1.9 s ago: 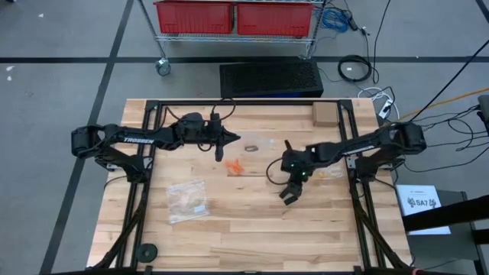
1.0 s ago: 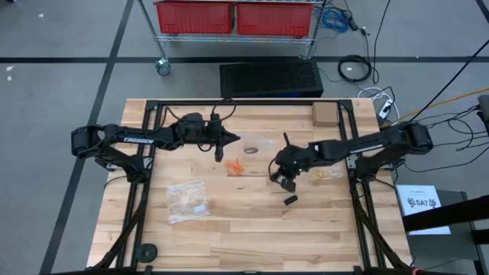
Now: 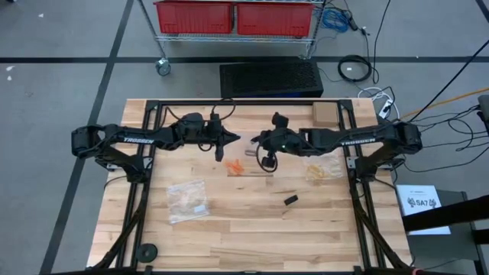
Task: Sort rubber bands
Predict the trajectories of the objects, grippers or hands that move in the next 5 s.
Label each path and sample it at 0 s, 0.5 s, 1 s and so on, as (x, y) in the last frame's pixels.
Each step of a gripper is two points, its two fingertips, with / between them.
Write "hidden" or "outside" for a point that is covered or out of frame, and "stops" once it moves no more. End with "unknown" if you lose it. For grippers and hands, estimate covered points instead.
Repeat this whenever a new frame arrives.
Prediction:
black rubber band: (256, 139) (254, 141) (256, 141) (262, 139) (262, 146) (262, 149) (262, 150) (261, 150) (261, 151) hidden hidden
black rubber band: (290, 200) (290, 200) (290, 200) (290, 200) (290, 200) (290, 200) (287, 198) (283, 196) (265, 156) (261, 144) (260, 141)
robot's right gripper: (257, 138)/(257, 138) (251, 142)/(252, 139) (255, 144)/(257, 135) (280, 152)/(282, 144) (291, 195)/(290, 188) (293, 204)/(296, 198) (293, 203)/(295, 197) (287, 196)/(287, 196) (269, 156)/(269, 156) (266, 140)/(266, 140) (264, 143)/(264, 143)

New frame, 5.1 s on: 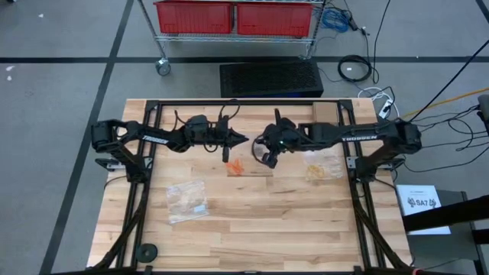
clear zip bag: (260, 147) (260, 146) (259, 144) (258, 142) (258, 144) (257, 145) (256, 145) (255, 147) (253, 148) (252, 146) (251, 139)
black rubber band: (260, 141) (260, 144) (259, 141) (256, 139) (256, 142) (256, 143) (255, 145) (254, 149) (253, 153) (252, 153) (248, 144)
robot's right gripper: (263, 144)/(263, 144) (259, 147)/(261, 143) (267, 143)/(268, 139) (281, 145)/(281, 145) (278, 148)/(279, 146) (273, 155)/(275, 147) (273, 160)/(276, 151) (274, 158)/(277, 149) (269, 155)/(270, 151) (265, 147)/(265, 147) (274, 141)/(275, 138)

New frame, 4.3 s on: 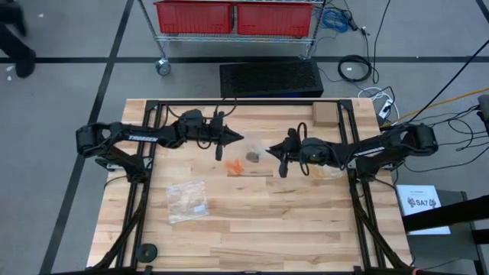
clear zip bag: (252, 149) (251, 142) (250, 134) (251, 131) (257, 146) (261, 158) (259, 157) (261, 152) (260, 151) (260, 151) (262, 146)
black rubber band: (252, 157) (249, 148) (246, 140) (244, 137) hidden hidden (255, 146) stops
black rubber band: (253, 156) (250, 148) (246, 139) (245, 136) hidden hidden (258, 147) (255, 145) (253, 144) (252, 144) (256, 143)
robot's left gripper: (244, 138)/(244, 138) (243, 142)/(243, 142) (239, 128)/(239, 128) (243, 130)/(243, 130) (263, 156)/(263, 160) (263, 151)/(263, 157) (248, 151)/(248, 151) (249, 152)/(249, 152) (251, 149)/(251, 149) (244, 142)/(244, 142) (242, 136)/(242, 137)
robot's right gripper: (266, 149)/(266, 149) (269, 143)/(269, 143) (282, 140)/(285, 134) (285, 141)/(288, 135) (286, 147)/(289, 141) (285, 156)/(289, 151) (279, 165)/(279, 165) (279, 137)/(279, 137) (273, 144)/(276, 142) (268, 143)/(275, 140) (271, 134)/(271, 133)

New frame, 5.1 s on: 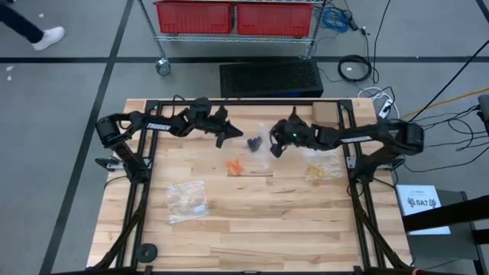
robot's left gripper: (242, 135)/(242, 135) (250, 133)/(250, 138) (254, 134)/(253, 140) (254, 135)/(254, 139) (254, 136)/(254, 136) (255, 141)/(255, 141) (255, 143)/(255, 143) (255, 140)/(255, 140) (254, 137)/(254, 137) (253, 136)/(253, 136) (251, 133)/(251, 133)
robot's right gripper: (270, 133)/(270, 133) (268, 138)/(268, 138) (268, 139)/(268, 139) (268, 138)/(268, 138) (268, 139)/(268, 138) (259, 143)/(261, 137) (256, 142)/(257, 138) (259, 141)/(259, 140) (269, 146)/(269, 146) (281, 150)/(281, 149) (287, 145)/(288, 143)

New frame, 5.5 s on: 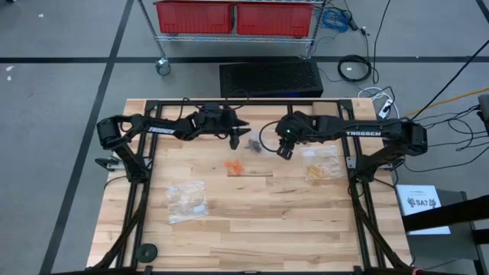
clear zip bag: (261, 141) (264, 139) (266, 138) (276, 148) (283, 155) (286, 157) stops
clear zip bag: (187, 201) (187, 201) (187, 201) (187, 201) (187, 201) (187, 201) (189, 201) (200, 201) (209, 202) (217, 203) (229, 202)
black rubber band: (254, 146) (258, 144) (261, 142) (270, 156) (279, 163) stops
black rubber band: (258, 147) (261, 145) (264, 143) (274, 156) hidden hidden hidden (285, 163) stops
robot's left gripper: (248, 125)/(250, 130) (242, 112)/(246, 120) (245, 132)/(245, 135) (246, 140)/(246, 140) (242, 138)/(242, 138) (211, 170)/(211, 170) (198, 192)/(198, 192) (224, 194)/(224, 194) (212, 196)/(212, 196) (211, 212)/(211, 212) (241, 214)/(241, 214)
robot's right gripper: (279, 140)/(283, 133) (280, 135)/(280, 135) (269, 151)/(269, 151) (279, 167)/(279, 167) (286, 162)/(286, 162) (278, 166)/(278, 166) (278, 168)/(278, 168) (281, 177)/(281, 177) (284, 188)/(284, 188) (288, 200)/(288, 200) (293, 209)/(293, 209)

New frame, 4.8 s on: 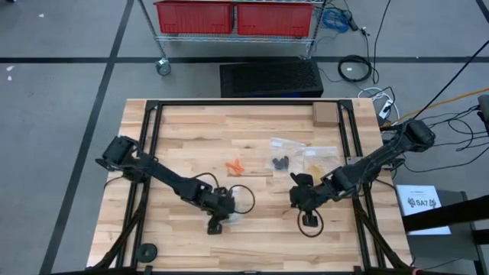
clear zip bag: (222, 204) (240, 199) (254, 196) (255, 195) (255, 195) (254, 188) (253, 181) (252, 178) (251, 175) (251, 169) (251, 164)
robot's left gripper: (227, 217)/(227, 217) (260, 206)/(260, 206) (243, 195)/(243, 195) (231, 189)/(231, 189) (231, 184)/(231, 184) (225, 176)/(225, 178) (233, 175)/(232, 184) (238, 167)/(238, 174) (237, 172)/(237, 172) (236, 166)/(236, 166) (235, 161)/(235, 161)
robot's right gripper: (292, 207)/(292, 207) (287, 213)/(287, 213) (271, 215)/(271, 211) (258, 213)/(258, 206) (259, 209)/(259, 209) (263, 193)/(263, 193) (261, 181)/(261, 181) (261, 176)/(261, 176) (261, 174)/(261, 174) (247, 167)/(248, 160) (239, 165)/(240, 159)

